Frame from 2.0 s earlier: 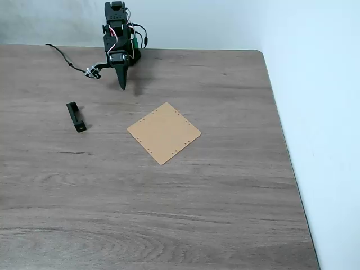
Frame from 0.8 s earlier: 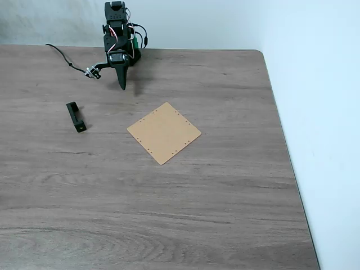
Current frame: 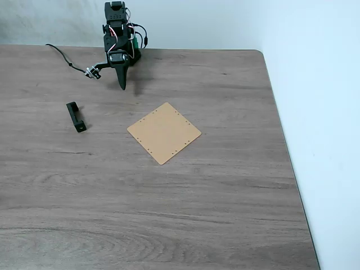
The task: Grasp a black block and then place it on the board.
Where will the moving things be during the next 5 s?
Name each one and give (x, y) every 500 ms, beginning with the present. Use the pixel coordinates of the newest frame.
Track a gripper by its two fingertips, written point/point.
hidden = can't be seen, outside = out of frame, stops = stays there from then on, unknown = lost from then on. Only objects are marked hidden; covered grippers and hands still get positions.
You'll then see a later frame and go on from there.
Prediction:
gripper: (123, 92)/(123, 92) (123, 92)/(123, 92) (123, 92)/(123, 92) (121, 92)/(121, 92) (122, 91)/(122, 91) (113, 86)/(113, 86) (94, 97)/(102, 99) (79, 102)/(93, 104) (70, 103)/(84, 105) (65, 107)/(79, 108) (62, 109)/(75, 111)

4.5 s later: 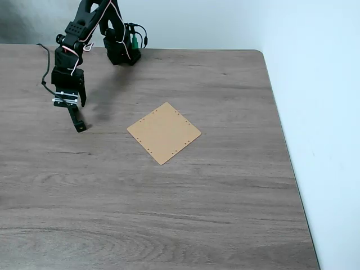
black block: (76, 117) (74, 117) (72, 118) (64, 116) (83, 106) (121, 107) (147, 115) (157, 120) (158, 125) (159, 130) (160, 130)
gripper: (65, 107)/(79, 108) (62, 109)/(75, 111) (60, 116)/(71, 117) (57, 120)/(57, 120) (79, 107)/(79, 107) (129, 109)/(129, 109) (153, 119)/(153, 119) (163, 122)/(163, 122) (161, 125)/(161, 125) (161, 127)/(169, 129) (158, 118)/(160, 118)

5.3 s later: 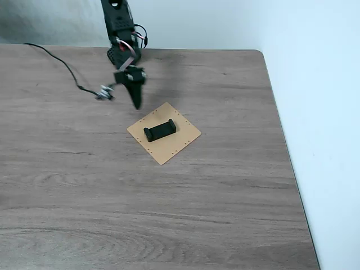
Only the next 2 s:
gripper: (139, 112)/(139, 112) (118, 98)/(118, 98) (123, 90)/(123, 90) stops

